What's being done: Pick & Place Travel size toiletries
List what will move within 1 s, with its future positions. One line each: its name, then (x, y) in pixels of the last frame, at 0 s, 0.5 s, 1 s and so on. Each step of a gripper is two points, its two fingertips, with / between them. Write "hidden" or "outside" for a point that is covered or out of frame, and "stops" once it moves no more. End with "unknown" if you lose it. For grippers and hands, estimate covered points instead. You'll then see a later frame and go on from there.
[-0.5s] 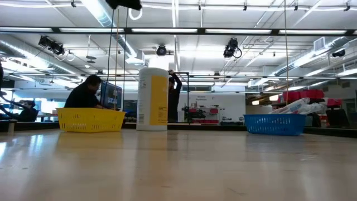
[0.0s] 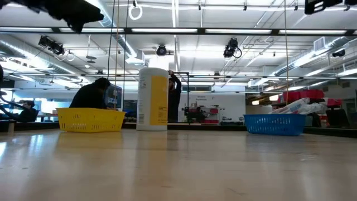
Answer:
robot's left gripper: (106, 15)/(103, 10) (90, 23)/(85, 18) (89, 28)/(84, 23)

